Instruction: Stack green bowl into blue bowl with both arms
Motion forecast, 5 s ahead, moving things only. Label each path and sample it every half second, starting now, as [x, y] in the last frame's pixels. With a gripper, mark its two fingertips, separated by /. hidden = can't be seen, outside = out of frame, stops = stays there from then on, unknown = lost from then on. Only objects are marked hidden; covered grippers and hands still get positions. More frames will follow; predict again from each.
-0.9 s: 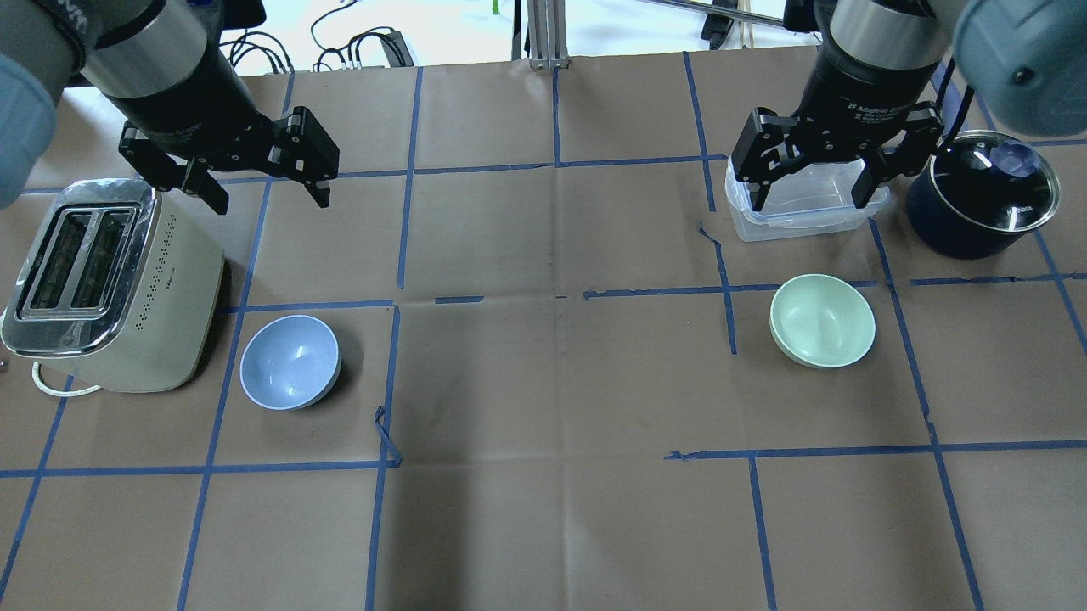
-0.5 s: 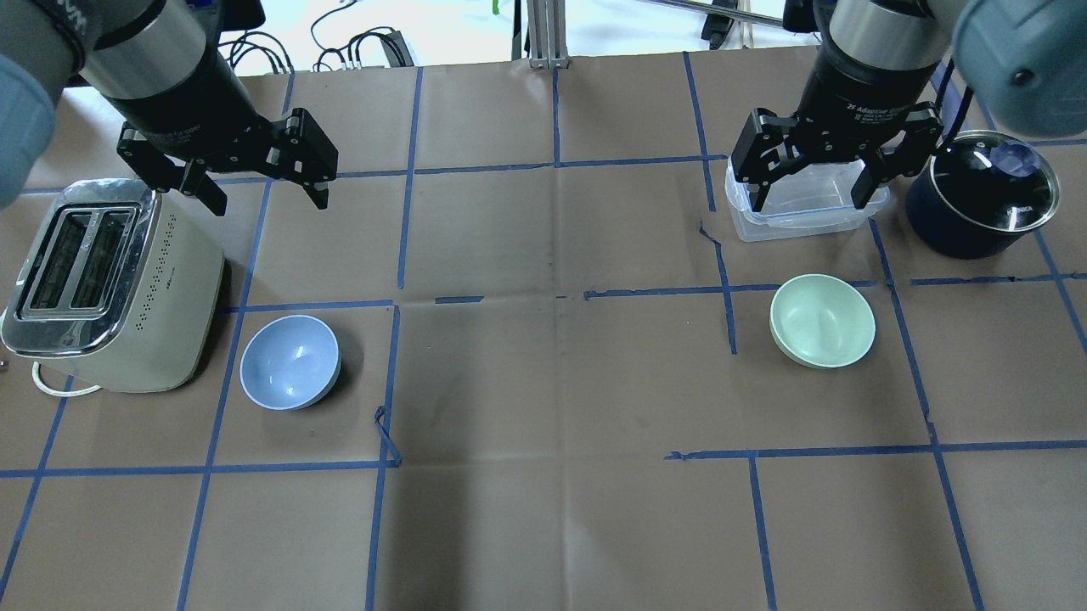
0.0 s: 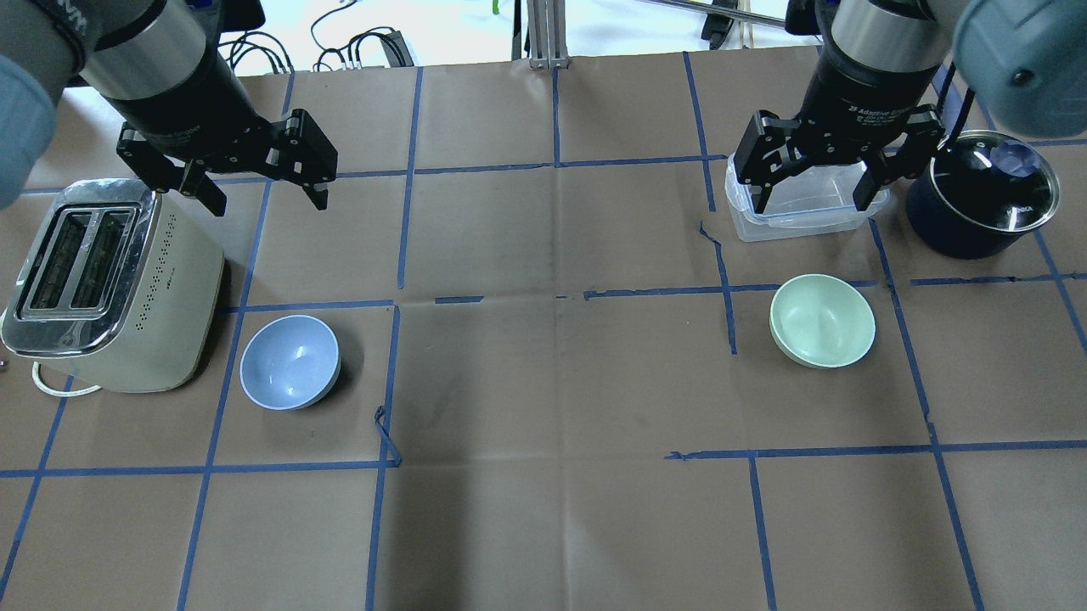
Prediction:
blue bowl: [290, 362] [290, 362] [290, 362] [290, 362] [290, 362] [290, 362] [286, 367] [306, 338] [429, 278] [513, 279] [536, 283]
green bowl: [822, 321] [822, 321] [822, 321] [822, 321] [822, 321] [822, 321] [822, 321] [822, 321] [815, 338] [830, 312] [848, 283]
robot's left gripper: [226, 207]/[320, 201] [224, 208]/[319, 201] [205, 241]/[293, 235] [237, 315]/[310, 309] [279, 346]/[341, 342] [300, 362]/[350, 359] [325, 364]/[333, 363] [342, 329]/[345, 329] [467, 258]/[470, 258] [560, 267]/[563, 268] [575, 286]/[579, 287]
robot's right gripper: [754, 203]/[844, 201] [793, 214]/[880, 208] [908, 241]/[985, 235] [931, 257]/[1005, 253] [864, 257]/[933, 257] [831, 300]/[895, 299] [820, 327]/[883, 326] [820, 329]/[878, 328] [836, 331]/[859, 331] [862, 307]/[865, 306] [917, 247]/[921, 247]

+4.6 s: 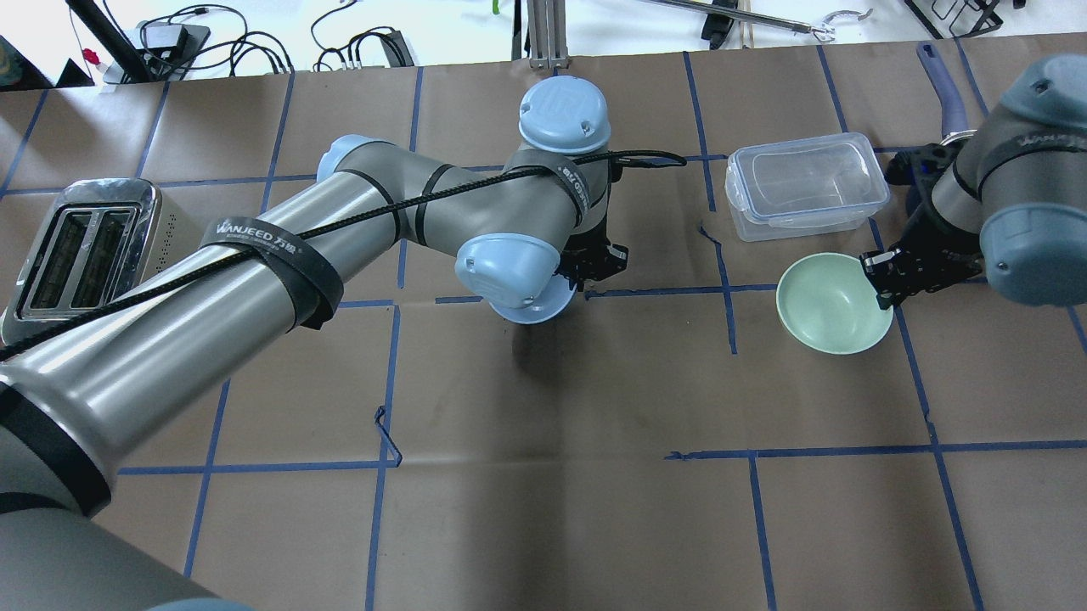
blue bowl: [530, 282] [538, 284] [545, 285] stops
green bowl: [834, 304] [852, 277] [870, 250] [870, 227] [775, 225] [640, 231] [549, 241] [549, 257] [549, 270] [551, 277] [553, 281]
robot's left gripper: [566, 273]/[569, 274] [574, 288]/[580, 290] [551, 269]/[600, 280] [435, 250]/[513, 257] [289, 243]/[378, 240] [249, 227]/[338, 226] [257, 212]/[345, 210] stops
robot's right gripper: [872, 295]/[875, 295] [930, 235]/[933, 235] [943, 220]/[947, 220] [924, 222]/[927, 222] [817, 220]/[820, 220] [645, 233]/[648, 233] [595, 242]/[598, 243] [590, 253]/[593, 253] [592, 274]/[595, 275] [583, 262]/[607, 267] [578, 218]/[644, 233]

